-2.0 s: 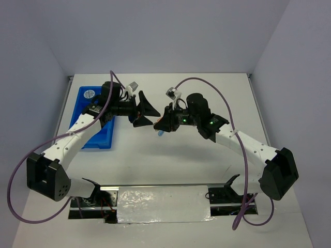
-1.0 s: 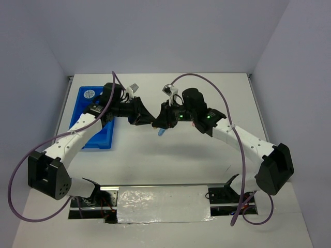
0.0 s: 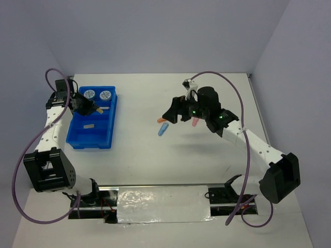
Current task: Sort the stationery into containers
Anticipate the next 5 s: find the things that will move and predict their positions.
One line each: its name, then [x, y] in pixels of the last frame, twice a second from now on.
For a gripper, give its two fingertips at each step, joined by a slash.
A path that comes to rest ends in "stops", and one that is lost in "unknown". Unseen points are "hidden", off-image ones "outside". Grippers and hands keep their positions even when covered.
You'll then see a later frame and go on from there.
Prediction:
small tan eraser: [99, 111] [96, 124] [94, 123] stops
orange highlighter: [164, 118] [164, 118] [164, 118] [164, 118] [164, 118] [164, 118] [159, 114] [85, 107] [91, 128] [92, 137] [90, 136]
robot's left gripper: [97, 109]/[98, 107] [87, 127]/[94, 117] [117, 92]/[133, 88] [162, 106]/[175, 114] [158, 114]/[168, 122] [161, 117]/[167, 121] [160, 112]/[162, 114] [83, 107]/[86, 103] [89, 129]/[90, 125] [87, 140]/[88, 127] [123, 85]/[137, 75]
robot's right gripper: [163, 116]/[175, 112] [167, 117]/[179, 112] [170, 120]/[182, 115] [181, 123]/[194, 118] [184, 126]/[198, 120] [184, 126]/[198, 120] [184, 126]/[198, 121] [180, 127]/[192, 121] [175, 129]/[187, 122] [174, 128]/[186, 121] [176, 125]/[188, 119]

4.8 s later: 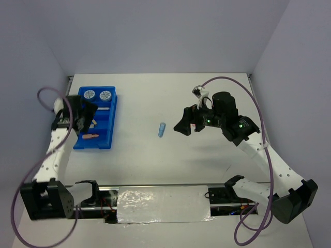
blue highlighter: [162, 130] [162, 130] [161, 129] [157, 124] [116, 122] [92, 131] [95, 137] [97, 140] stops
pink highlighter: [196, 120] [196, 120] hidden hidden [196, 120] [196, 120] [196, 120] [196, 120] [194, 120] [167, 114] [152, 110]
robot's left gripper: [90, 124]/[97, 108] [154, 113]/[170, 113] [151, 130]/[164, 132] [158, 131]/[161, 132] [103, 105]/[105, 103] [95, 138]/[96, 135] [92, 139]/[97, 123] [100, 112]/[113, 101] [106, 114]/[119, 104] [139, 113]/[151, 104] [149, 108]/[153, 105]
robot's right gripper: [175, 127]/[186, 121] [183, 117]/[198, 113] [185, 117]/[200, 115] [185, 118]/[200, 115] [183, 118]/[197, 115] [178, 117]/[192, 114] [178, 116]/[193, 115] [189, 119]/[203, 122] [194, 123]/[198, 123] [158, 117]/[162, 116] [149, 112]/[152, 110]

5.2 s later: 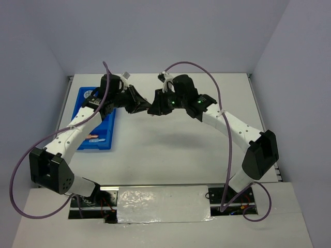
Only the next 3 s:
pink highlighter: [151, 109] [97, 124] [89, 133] [92, 139] stops
robot's left gripper: [151, 107]/[151, 107] [95, 123]/[96, 121] [84, 134]/[86, 130] [83, 140]/[91, 124] [76, 128]/[96, 120] [57, 155]/[79, 149] [57, 159]/[79, 154]
robot's right gripper: [148, 112]/[151, 111] [160, 113]/[172, 112] [167, 119]/[179, 118] [172, 118]/[185, 117] [213, 113]/[233, 111] [246, 143]/[268, 141] [245, 147]/[266, 146]

